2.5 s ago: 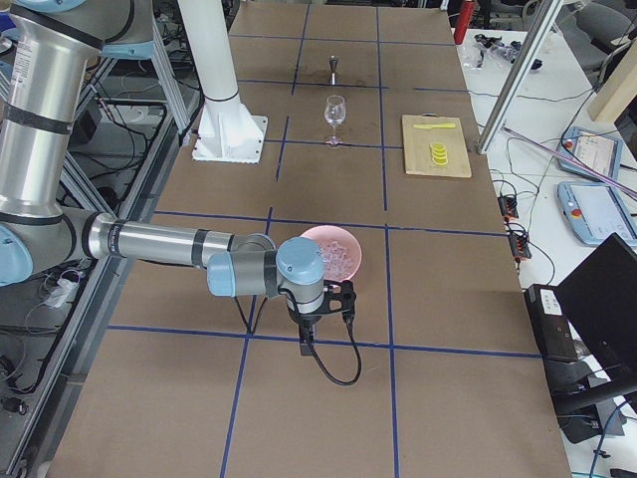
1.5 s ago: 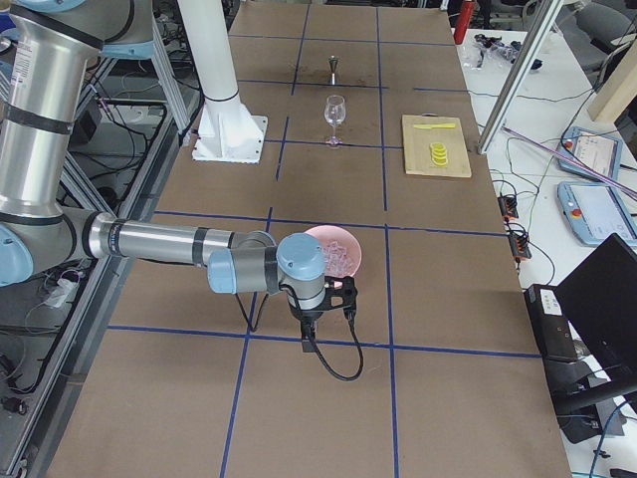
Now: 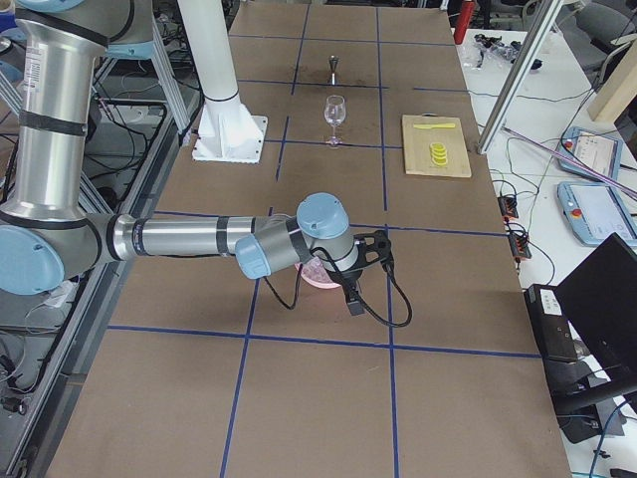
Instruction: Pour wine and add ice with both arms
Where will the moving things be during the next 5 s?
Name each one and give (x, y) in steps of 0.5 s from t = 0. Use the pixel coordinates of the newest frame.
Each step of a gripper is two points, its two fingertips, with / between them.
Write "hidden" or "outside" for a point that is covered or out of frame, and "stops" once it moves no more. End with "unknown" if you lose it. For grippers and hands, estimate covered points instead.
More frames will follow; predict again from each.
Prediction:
robot's left gripper: outside/(367, 2) (371, 18)/(362, 28) (356, 38)/(348, 48) (345, 47)/(337, 59) (338, 53)/(332, 65) (335, 60)/(329, 71) (334, 66)/(328, 77) (335, 70)/(331, 77) stops

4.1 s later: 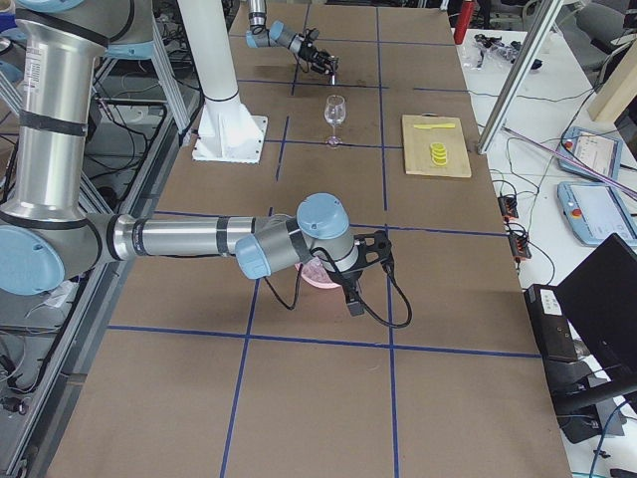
steel jigger: (333, 71) (333, 70) (333, 70) (333, 69) (333, 67) (333, 65) (333, 63) (339, 66) (345, 69) (349, 72) (348, 76)
robot's left gripper: (335, 69)/(331, 76) (335, 70)/(331, 76) (335, 71)/(332, 76) (335, 72)/(333, 74) (335, 71)/(333, 73) (333, 68)/(331, 70) (335, 66)/(333, 67) (339, 61)/(336, 64) (347, 70)/(345, 73) (353, 73)/(350, 77) (353, 77)/(351, 82)

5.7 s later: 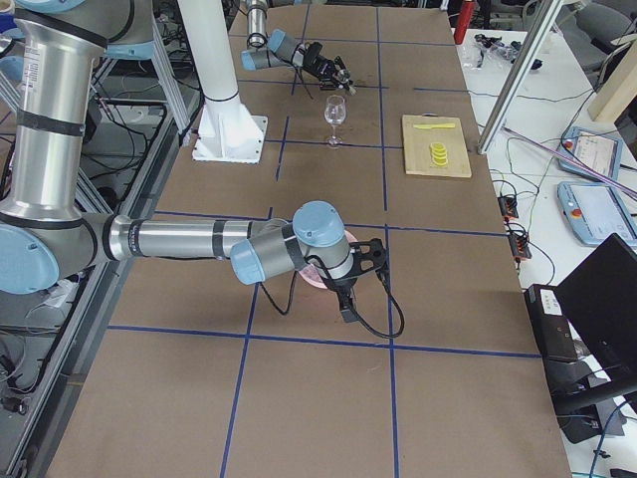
steel jigger: (347, 83) (346, 84) (345, 85) (347, 84) (347, 82) (347, 81) (347, 79) (347, 78) (347, 76) (348, 72) (348, 66)
robot's left gripper: (351, 85)/(348, 90) (351, 87)/(348, 92) (351, 86)/(348, 91) (352, 85)/(349, 90) (352, 84)/(349, 89) (352, 82)/(350, 87) (352, 80)/(350, 84) (351, 80)/(349, 84) (351, 79)/(349, 83) (351, 70)/(350, 76) (354, 65)/(352, 70)

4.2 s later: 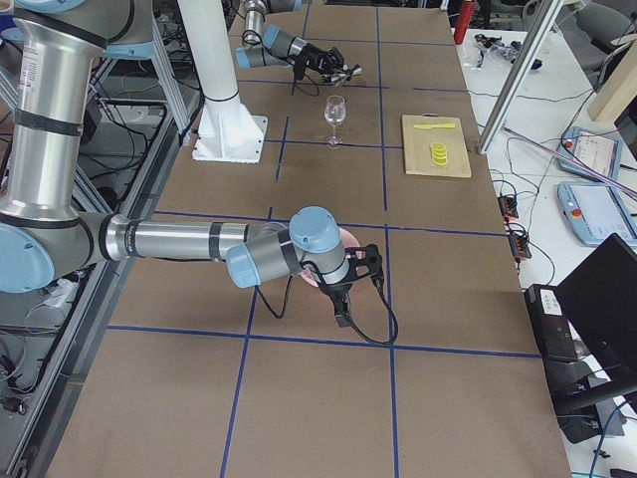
steel jigger: (347, 75) (348, 69) (348, 63) (346, 54) (340, 41) (336, 39) (333, 43) (333, 51) (333, 57) (333, 63) (333, 65)
robot's left gripper: (351, 76)/(350, 80) (353, 66)/(351, 72) (353, 63)/(351, 68) (349, 54)/(348, 59) (344, 42)/(342, 47) (339, 38)/(336, 42) (336, 47)/(333, 51) (336, 53)/(333, 56) (334, 59)/(331, 61) (334, 70)/(332, 72) (335, 74)/(333, 75)

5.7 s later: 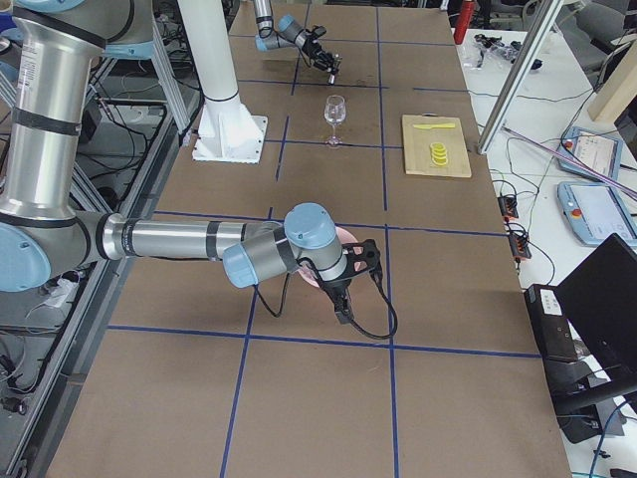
robot's left gripper: (335, 73)/(333, 75) (337, 71)/(333, 74) (337, 71)/(333, 74) (338, 69)/(333, 73) (340, 61)/(332, 68) (342, 55)/(334, 62) (345, 46)/(335, 53) (368, 30)/(356, 41) (396, 6)/(384, 17) outside/(391, 1) outside

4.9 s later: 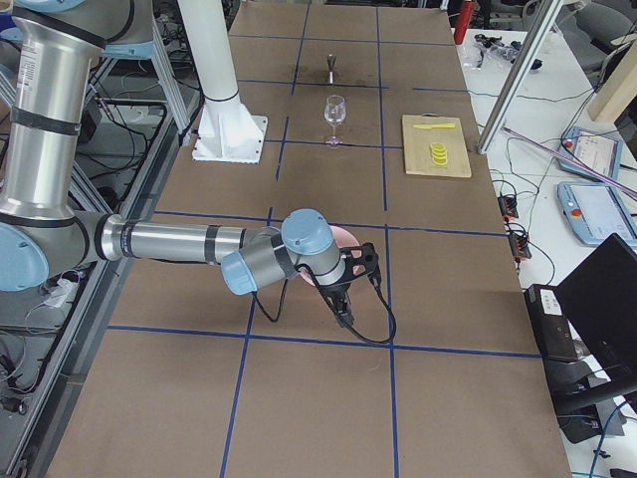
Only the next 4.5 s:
clear ice cube: hidden hidden hidden hidden hidden (324, 268) (328, 254) (332, 240) (337, 223) (357, 171)
robot's right gripper: (343, 286)/(350, 319) (341, 286)/(347, 320) (342, 262)/(344, 295) (338, 236)/(338, 264) (329, 237)/(328, 262) (325, 248)/(326, 269) (324, 251)/(325, 267) (327, 250)/(327, 257) (336, 221)/(337, 228) (353, 172)/(354, 179)

